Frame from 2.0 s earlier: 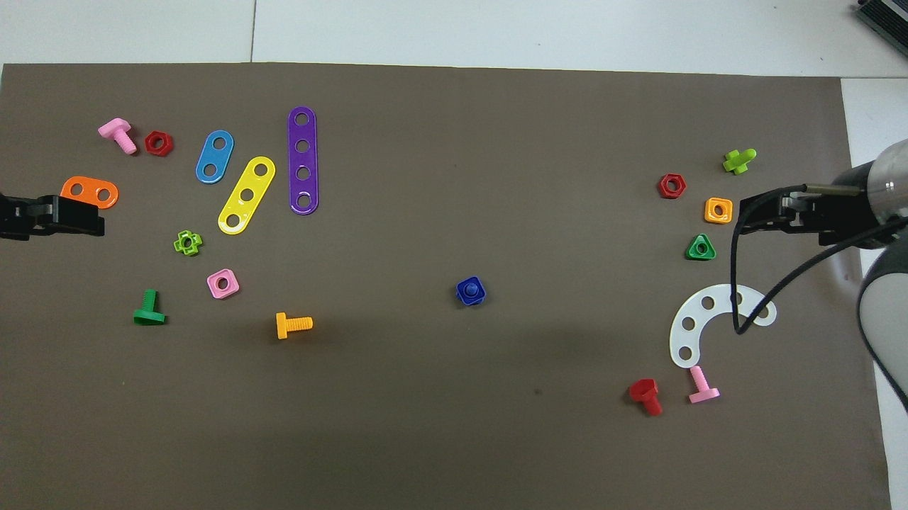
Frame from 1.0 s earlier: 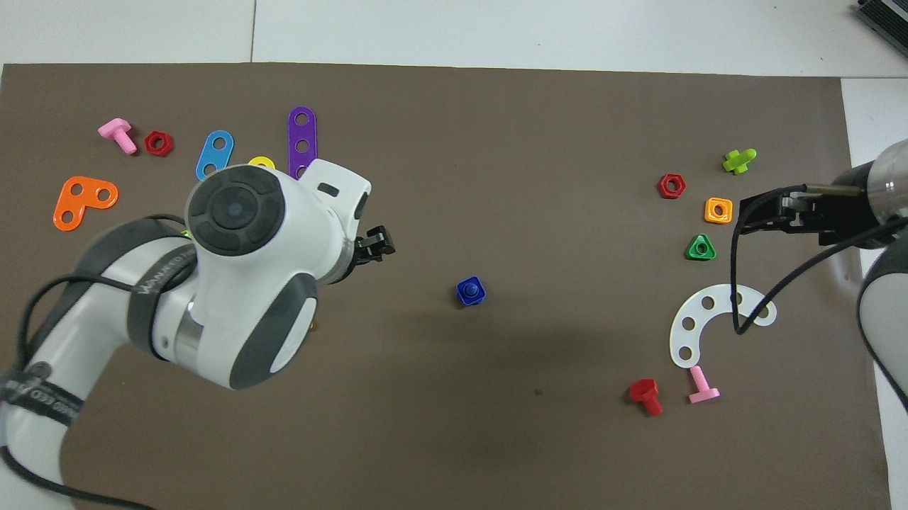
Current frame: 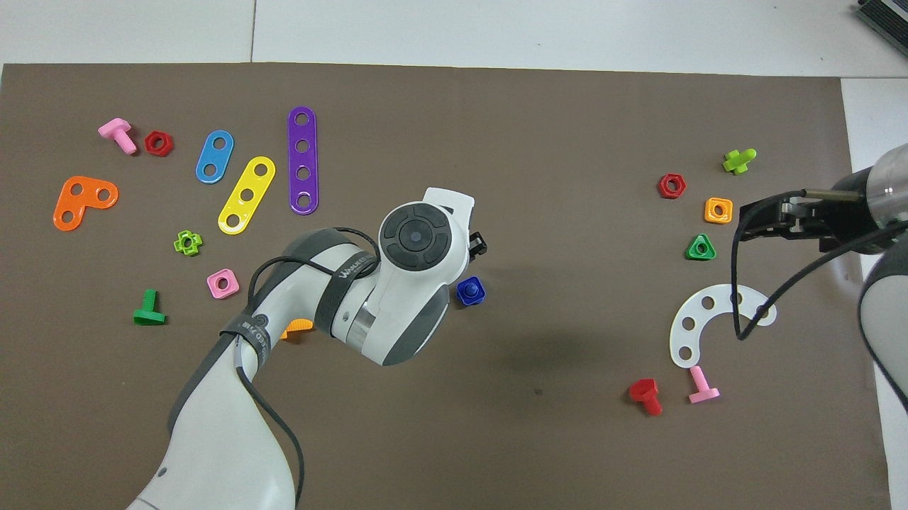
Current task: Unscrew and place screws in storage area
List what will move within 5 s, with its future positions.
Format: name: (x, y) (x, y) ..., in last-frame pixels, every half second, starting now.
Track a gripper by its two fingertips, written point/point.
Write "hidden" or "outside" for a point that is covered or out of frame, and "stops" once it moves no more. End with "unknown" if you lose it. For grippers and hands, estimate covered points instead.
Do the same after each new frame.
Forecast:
blue square nut: (470, 290) (470, 290) (470, 290) hidden hidden (481, 293) (437, 248) (384, 227) (310, 240) (285, 250) (284, 255)
robot's left gripper: (466, 259)/(428, 282) (474, 257)/(436, 278) (478, 260)/(444, 279) (482, 276)/(454, 291) (478, 279)/(456, 290) (488, 279)/(467, 293) (450, 237)/(429, 253) (393, 214)/(369, 227) (322, 230)/(297, 235) (296, 246)/(273, 246) (296, 239)/(247, 240)
robot's right gripper: (820, 244)/(743, 234) (819, 245)/(743, 235) (819, 248)/(744, 237) (822, 249)/(746, 238) (822, 249)/(746, 238) (819, 241)/(744, 231) (785, 236)/(714, 227) (654, 252)/(591, 246) (528, 264)/(475, 259) (506, 276)/(457, 275) (501, 284)/(464, 285)

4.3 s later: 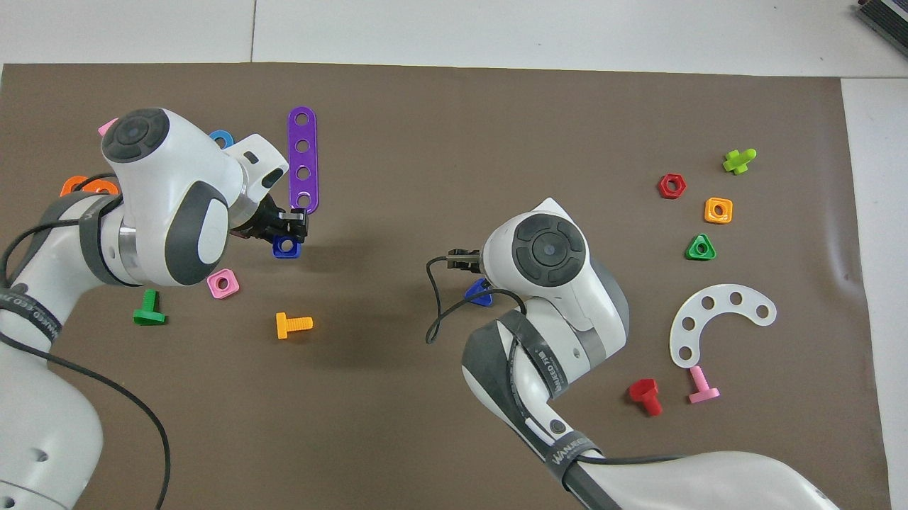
blue triangle-head screw: (478, 293) hidden hidden hidden hidden hidden (593, 271) (639, 258) stops
robot's left gripper: (302, 237)/(277, 238) (300, 246)/(262, 246) (251, 242)/(196, 243) (133, 279)/(69, 277) (77, 263)/(6, 264) (53, 225)/outside (43, 224)/outside (77, 240)/outside (77, 245)/outside (71, 245)/outside (65, 241)/outside
robot's right gripper: (519, 267)/(468, 263) (503, 284)/(458, 285) (497, 285)/(470, 285) (498, 286)/(471, 287) (495, 289)/(475, 290) (504, 286)/(494, 286) (607, 263)/(596, 263) (647, 250)/(637, 251) (651, 251)/(641, 250) (677, 245)/(637, 244) (740, 223)/(680, 218)

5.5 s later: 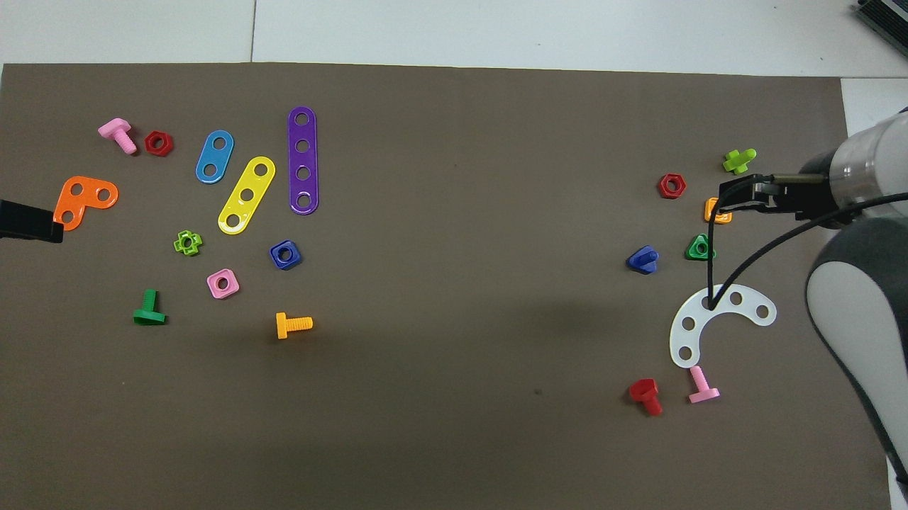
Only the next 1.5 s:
robot's right gripper: (793, 213)/(723, 207) (806, 235)/(730, 229) (805, 249)/(729, 243) (804, 247)/(728, 242)

